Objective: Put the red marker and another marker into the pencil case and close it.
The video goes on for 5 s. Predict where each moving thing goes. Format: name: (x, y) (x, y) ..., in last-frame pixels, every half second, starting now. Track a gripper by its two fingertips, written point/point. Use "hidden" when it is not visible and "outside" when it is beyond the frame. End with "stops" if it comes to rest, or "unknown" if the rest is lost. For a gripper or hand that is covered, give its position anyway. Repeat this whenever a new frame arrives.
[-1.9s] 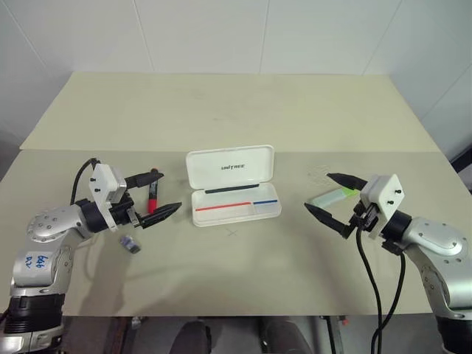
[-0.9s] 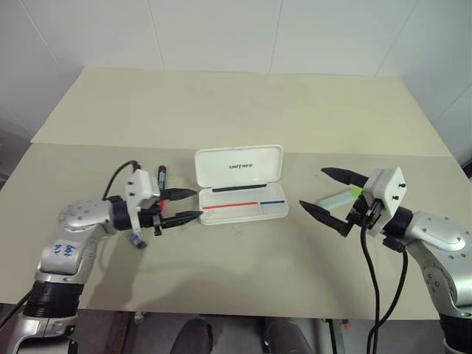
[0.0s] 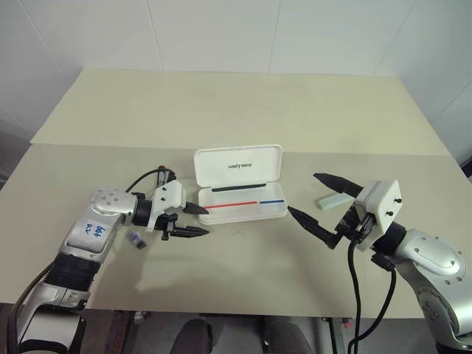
white pencil case: (240, 184) (240, 186) (244, 189) (252, 204) (254, 209) (255, 211) (256, 211) (257, 212) (256, 212) (260, 212) (263, 213)
red and black marker: (160, 188) (160, 188) (161, 188) (161, 188) (161, 188) (161, 188) (161, 188) (162, 188) (162, 187) (160, 185) (170, 180)
green highlighter: (341, 198) (340, 197) (342, 198) (341, 198) (341, 198) (341, 198) (343, 198) (343, 198) (343, 198) (347, 200) (350, 201)
left gripper: (209, 213)/(209, 232) (214, 221)/(214, 229) (218, 225)/(219, 230) (221, 238)/(222, 245) (225, 231)/(223, 249) (218, 226)/(216, 250) (165, 181)/(184, 200) (134, 183)/(166, 189) (142, 199)/(176, 198) (154, 194)/(164, 194) (163, 187)/(172, 189)
right gripper: (313, 175)/(288, 206) (314, 170)/(287, 202) (314, 165)/(286, 198) (315, 164)/(288, 196) (312, 162)/(285, 195) (305, 161)/(280, 193) (300, 158)/(277, 191) (297, 155)/(275, 187) (296, 152)/(274, 186) (293, 169)/(280, 208) (297, 166)/(284, 205)

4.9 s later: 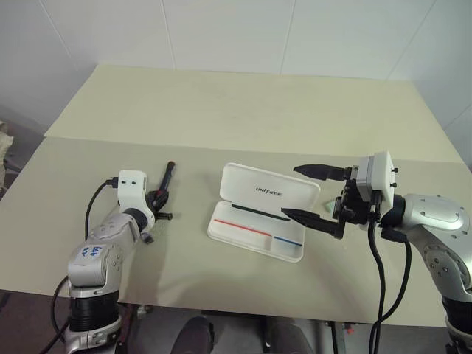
white pencil case: (263, 212) (263, 213) (263, 213) (263, 212) (262, 212) (261, 212) (261, 212) (257, 211) (255, 211) (253, 210) (247, 209)
red and black marker: (164, 184) (194, 164) (222, 190) (243, 218) (253, 221) (255, 222) (255, 223) (252, 223) (250, 223) (247, 222) (242, 222)
green highlighter: (350, 201) (351, 202) (351, 202) (351, 202) (350, 201) (349, 200) (348, 199) (345, 197) (344, 197) (344, 198) (338, 197)
small purple eraser: (145, 235) (144, 235) (144, 235) (144, 235) hidden hidden (142, 236) (139, 238) (137, 239) (136, 240) (131, 243)
left gripper: (159, 191)/(168, 192) (182, 173)/(189, 180) (209, 190)/(210, 200) (231, 211)/(228, 222) (244, 212)/(241, 224) (249, 203)/(243, 225) (237, 175)/(235, 209) (228, 155)/(232, 195) (221, 152)/(228, 193) (207, 152)/(218, 195) (205, 155)/(217, 198)
right gripper: (293, 169)/(281, 209) (314, 156)/(295, 192) (338, 149)/(311, 182) (350, 150)/(319, 182) (354, 151)/(320, 182) (354, 147)/(319, 177) (376, 145)/(347, 178) (367, 153)/(355, 186) (345, 169)/(343, 196) (339, 187)/(340, 203) (334, 191)/(334, 202)

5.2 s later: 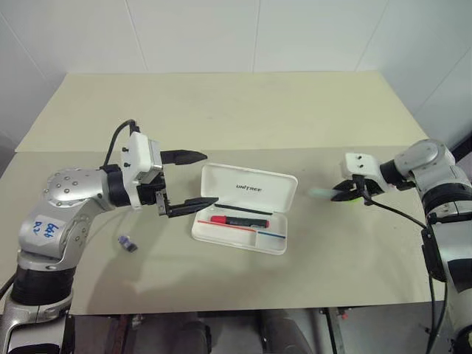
white pencil case: (244, 209) (251, 209) (255, 209) stops
red and black marker: (240, 221) (246, 222) (249, 221) stops
green highlighter: (334, 195) (366, 195) (329, 207) (284, 217) (260, 222) (247, 222) (236, 226) (233, 231) (237, 232) stops
small purple eraser: (128, 244) (135, 239) (138, 237) stops
left gripper: (208, 157)/(219, 198) (214, 170)/(219, 209) (214, 173)/(217, 211) (204, 180)/(206, 217) (199, 183)/(201, 220) (198, 185)/(200, 222) (198, 186)/(200, 223) (197, 186)/(201, 222) (196, 185)/(201, 221) (190, 189)/(196, 224) (165, 180)/(190, 202)
right gripper: (333, 189)/(330, 200) (364, 187)/(356, 200) (329, 199)/(320, 213) (283, 210)/(276, 223) (260, 214)/(254, 228) (247, 214)/(242, 228) (237, 218)/(232, 232) (234, 223)/(229, 237) (226, 215)/(225, 239) (252, 203)/(250, 230) (313, 167)/(302, 200)

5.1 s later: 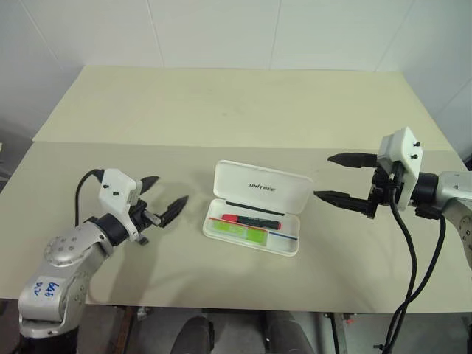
white pencil case: (257, 208) (256, 207) (257, 206) (257, 206) (257, 207) (258, 208) (261, 209) (266, 210) stops
small purple eraser: (139, 236) (140, 235) (142, 233) (142, 232) (142, 230) (144, 223) (154, 188) (210, 187) (249, 209) (273, 217) (287, 230)
left gripper: (159, 177)/(188, 196) (133, 209)/(166, 215) (123, 237)/(155, 236) (128, 235)/(152, 234) (133, 232)/(149, 231) (139, 223)/(149, 223) (150, 188)/(161, 191) (208, 185)/(213, 194) (247, 204)/(249, 215) (272, 213)/(273, 223) (287, 225)/(287, 236)
right gripper: (327, 159)/(313, 192) (327, 151)/(316, 184) (322, 146)/(313, 178) (321, 148)/(312, 180) (320, 150)/(310, 182) (320, 153)/(309, 185) (326, 161)/(313, 191) (351, 169)/(331, 198) (377, 176)/(350, 205) (376, 189)/(350, 218) (356, 215)/(339, 251)

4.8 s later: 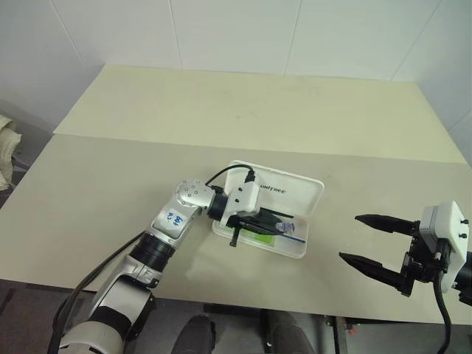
white pencil case: (267, 209) (268, 209) (268, 209) (269, 209) (268, 209) (266, 209) (268, 209) (267, 209) (265, 211) (265, 218) (263, 226)
small purple eraser: (284, 227) (293, 235) (291, 242) (296, 241) (294, 246) (293, 246) (294, 246) (293, 246) (292, 246) (295, 247) hidden
left gripper: (283, 223)/(284, 233) (292, 229)/(293, 240) (291, 237)/(291, 248) (296, 236)/(296, 247) (299, 229)/(293, 258) (277, 201)/(271, 233) (208, 177)/(207, 180) (219, 166)/(219, 169) (229, 163)/(230, 166) (234, 175)/(234, 178) (243, 209)/(242, 213)
right gripper: (355, 218)/(339, 253) (357, 210)/(341, 247) (359, 206)/(341, 241) (358, 204)/(338, 237) (353, 201)/(334, 235) (345, 199)/(327, 235) (342, 187)/(326, 220) (341, 183)/(325, 217) stops

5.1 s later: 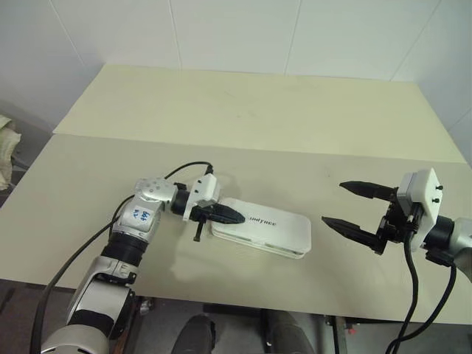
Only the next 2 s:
left gripper: (245, 218)/(244, 221) (251, 224)/(250, 227) (234, 206)/(234, 212) (199, 172)/(206, 190) (187, 161)/(200, 192)
right gripper: (339, 184)/(322, 217) (336, 189)/(317, 221) (337, 183)/(317, 214) (341, 177)/(323, 208) (348, 174)/(330, 206)

